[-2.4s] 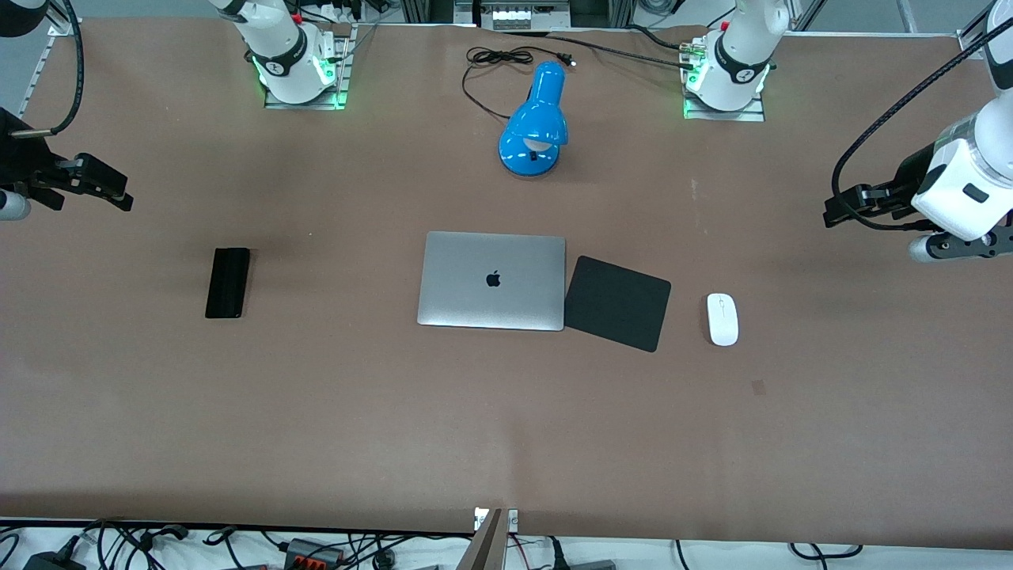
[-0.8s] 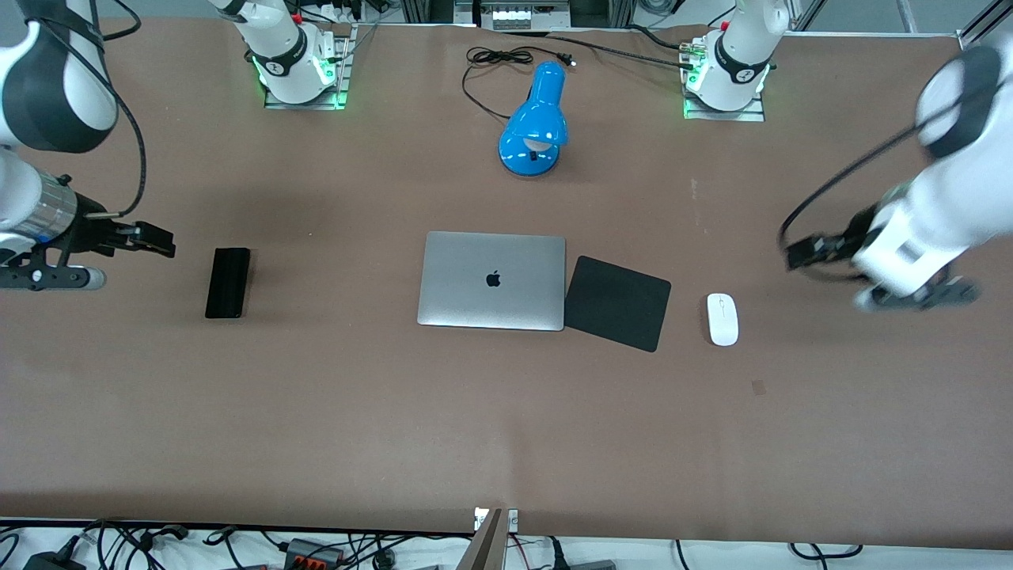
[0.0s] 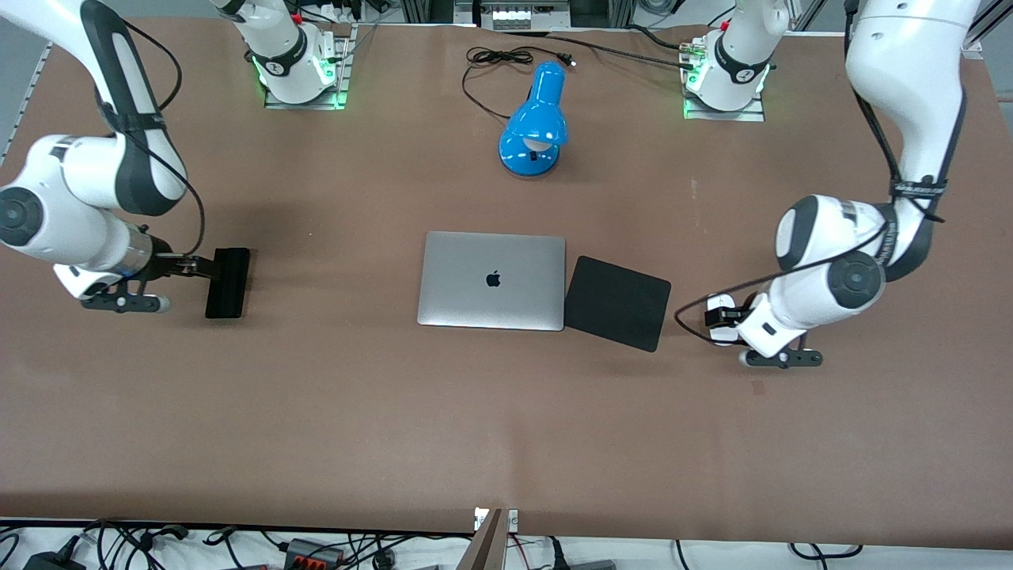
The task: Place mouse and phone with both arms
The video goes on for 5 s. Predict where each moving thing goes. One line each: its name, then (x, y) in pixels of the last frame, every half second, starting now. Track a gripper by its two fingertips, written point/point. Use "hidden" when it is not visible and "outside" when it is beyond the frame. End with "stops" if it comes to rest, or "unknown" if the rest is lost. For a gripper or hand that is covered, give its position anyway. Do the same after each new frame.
black phone: (228, 282) (228, 282) (228, 282) (228, 282) (228, 282) (228, 280) (232, 277) (274, 279) (337, 278) (373, 277) (383, 275)
white computer mouse: (722, 318) (722, 318) (722, 318) (722, 318) (721, 318) (719, 316) (693, 305) (640, 290) (628, 294) stops
robot's left gripper: (712, 324)/(756, 324) (703, 319)/(746, 321) (699, 322)/(740, 323) (701, 324)/(741, 325) (699, 323)/(738, 324) (708, 325)/(735, 327) (678, 312)/(706, 315) (622, 293)/(649, 296) (613, 299)/(639, 301) (610, 301)/(637, 304) (613, 308)/(655, 310)
robot's right gripper: (170, 272)/(215, 275) (189, 278)/(230, 280) (199, 282)/(239, 284) (204, 283)/(243, 285) (208, 283)/(246, 286) (211, 281)/(243, 283) (210, 278)/(243, 279) (263, 281)/(297, 280) (322, 280)/(356, 283) (357, 275)/(389, 280) (367, 274)/(399, 279)

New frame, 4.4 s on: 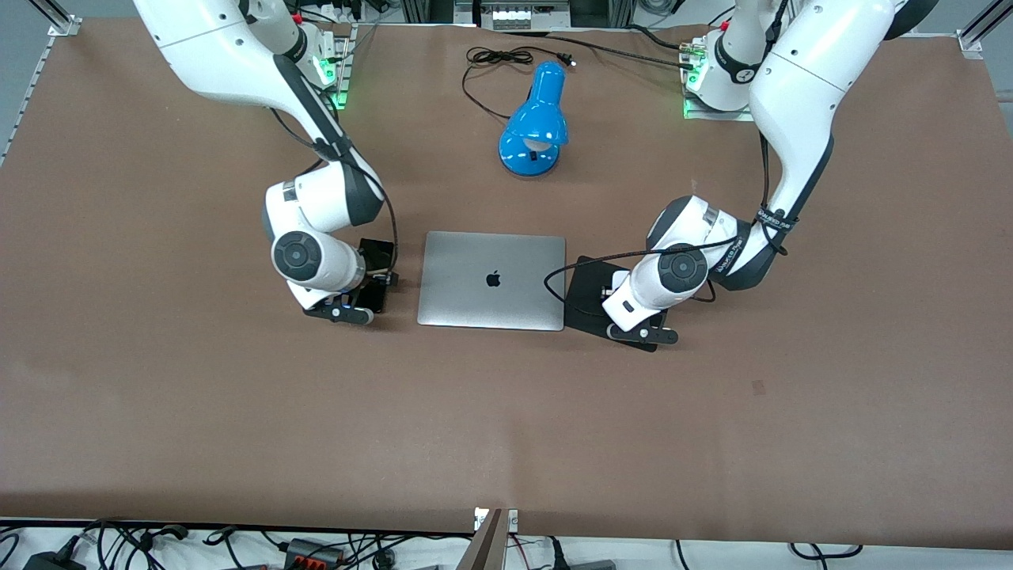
robot's left gripper: (610, 302)/(637, 304) (609, 306)/(650, 309) (691, 293)/(741, 291) (802, 221)/(862, 213) (816, 215)/(878, 209) (829, 220)/(891, 212) (831, 194)/(892, 185) (821, 193)/(880, 188) stops
robot's right gripper: (354, 275)/(386, 280) (367, 274)/(399, 279) (365, 274)/(399, 280) (351, 284)/(394, 290) (278, 293)/(330, 301) (168, 298)/(225, 310) (32, 282)/(97, 287) (40, 256)/(106, 259) (62, 218)/(126, 218) (60, 207)/(124, 207) (59, 202)/(123, 200)

